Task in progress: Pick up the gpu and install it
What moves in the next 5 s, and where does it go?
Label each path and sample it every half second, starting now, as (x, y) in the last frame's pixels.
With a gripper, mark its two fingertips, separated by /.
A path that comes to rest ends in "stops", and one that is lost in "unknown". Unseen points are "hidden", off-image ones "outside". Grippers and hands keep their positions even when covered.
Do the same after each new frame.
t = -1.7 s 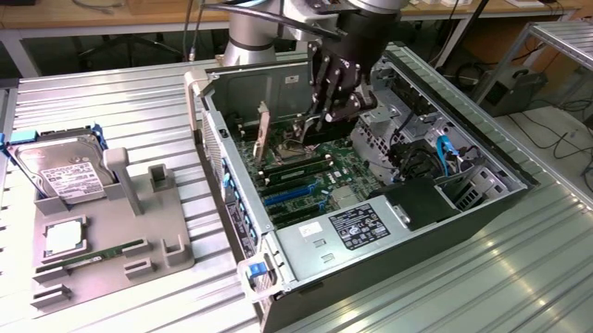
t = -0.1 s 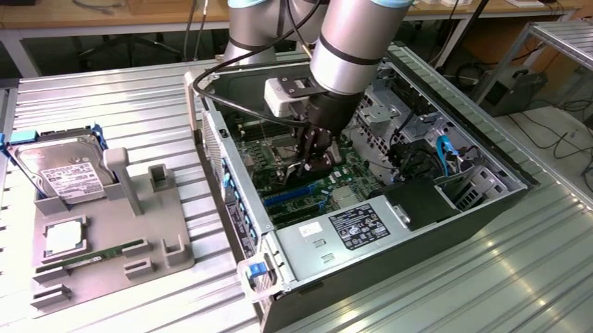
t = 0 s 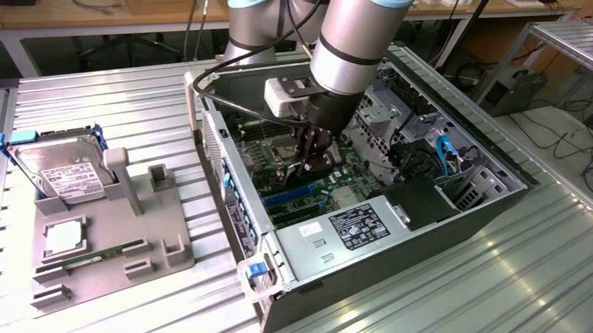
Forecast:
small black graphics card: (303, 175) (303, 176) (303, 178) (304, 179) (304, 180) (303, 182) (302, 183) stops
gripper: (299, 166)/(303, 174) (299, 167)/(303, 175) (299, 169)/(303, 177) (299, 170)/(304, 178) (299, 172)/(303, 180) (298, 173)/(302, 181) (297, 175)/(301, 182) stops

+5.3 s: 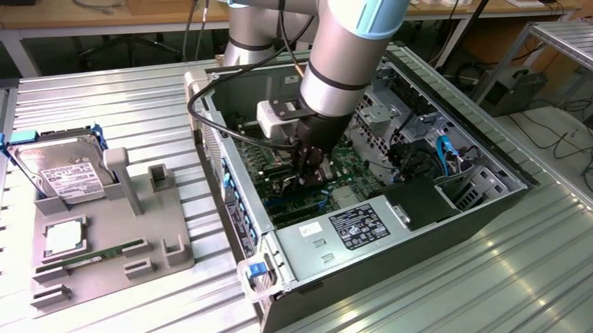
gripper: (294, 179)/(298, 187) (294, 179)/(298, 188) (294, 176)/(299, 187) (295, 170)/(301, 182) (295, 166)/(302, 178) (296, 171)/(296, 173) (294, 171)/(294, 171) stops

